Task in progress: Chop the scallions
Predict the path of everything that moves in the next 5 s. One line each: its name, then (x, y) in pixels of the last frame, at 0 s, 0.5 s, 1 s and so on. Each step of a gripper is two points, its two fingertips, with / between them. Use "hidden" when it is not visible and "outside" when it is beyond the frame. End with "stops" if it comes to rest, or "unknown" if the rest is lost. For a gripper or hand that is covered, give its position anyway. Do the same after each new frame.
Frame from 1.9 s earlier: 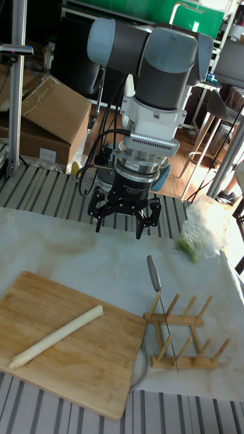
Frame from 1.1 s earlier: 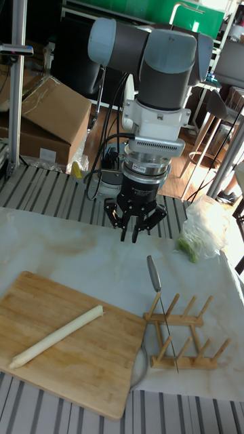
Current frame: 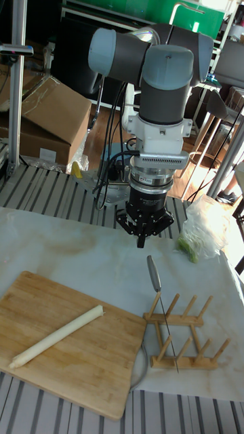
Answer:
black two-finger gripper: (139, 247)/(142, 248) (140, 247)/(144, 247) (145, 245)/(149, 245) (149, 246)/(152, 246) (150, 249)/(153, 249) (152, 258)/(155, 258) (155, 274)/(158, 274) (160, 285)/(163, 285) (164, 293)/(167, 293) (164, 302)/(169, 302) (157, 308)/(170, 307)

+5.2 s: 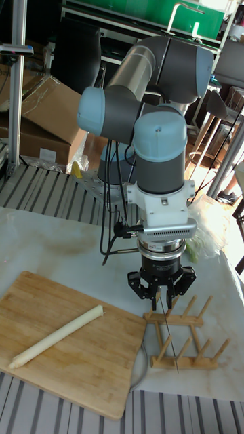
black two-finger gripper: (154, 310)/(170, 309) (155, 312)/(171, 311) (155, 316)/(170, 314) (158, 319)/(172, 317) (160, 320)/(174, 318) (160, 322)/(173, 319) (160, 323)/(173, 321) (161, 322)/(173, 320) (161, 323)/(174, 321) stops

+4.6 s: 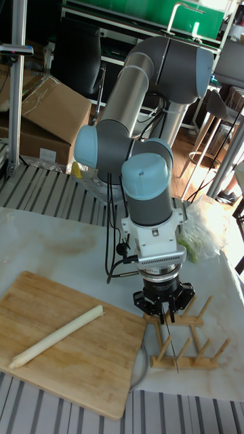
black two-finger gripper: (162, 324)/(173, 322) (162, 324)/(172, 322) (162, 323)/(171, 322) (162, 323)/(171, 322) (163, 323)/(170, 322) (165, 322)/(169, 322) (165, 322)/(169, 321) (165, 323)/(169, 322) (164, 321)/(168, 320) (165, 318)/(169, 318) (166, 315)/(170, 315)

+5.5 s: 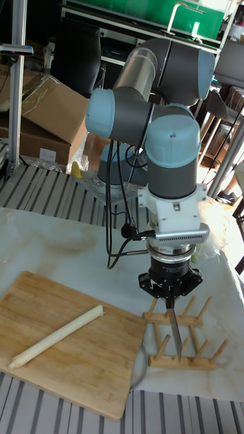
steel cleaver: (170, 304) (170, 297) (170, 292) (168, 290) (160, 291) (150, 294) (142, 292) (126, 291) (109, 290) (95, 290) (94, 292)
black two-finger gripper: (168, 309)/(172, 308) (169, 301)/(172, 300) (168, 294)/(172, 293) (165, 288)/(169, 288) (156, 289)/(160, 288) (146, 291)/(149, 291) (138, 288)/(142, 288) (123, 288)/(126, 287) (105, 288)/(109, 287) (91, 288)/(95, 288) (89, 290)/(93, 290)

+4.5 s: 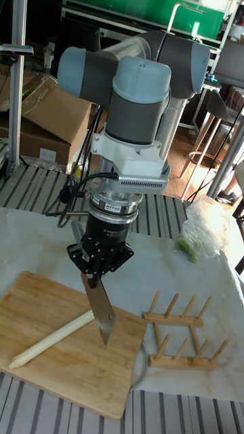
steel cleaver: (95, 290) (94, 292) (90, 294) (85, 296) (82, 298) (80, 300) (82, 300) (85, 301) (87, 303) (89, 306) (89, 308)
black two-finger gripper: (91, 288)/(95, 288) (89, 290)/(93, 290) (86, 294)/(89, 293) (82, 297)/(85, 296) (79, 300)/(82, 299) (78, 303)/(81, 302) (79, 303)/(82, 302) (82, 304)/(85, 303) (85, 306)/(88, 305) (86, 309)/(89, 308) (87, 312)/(90, 311)

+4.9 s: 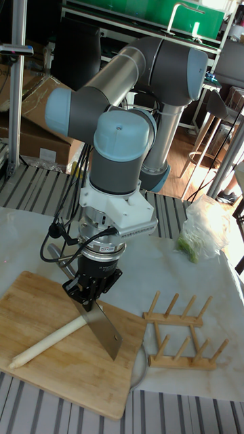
steel cleaver: (90, 308) (89, 309) (88, 310) (87, 310) (87, 311) (87, 312) (87, 313) (88, 313) stops
black two-finger gripper: (87, 312)/(90, 310) (86, 312)/(89, 311) (85, 313)/(88, 312) (85, 313)/(88, 312) (85, 314)/(88, 313) (85, 315)/(88, 314) (85, 316)/(88, 315) (85, 317)/(88, 315) stops

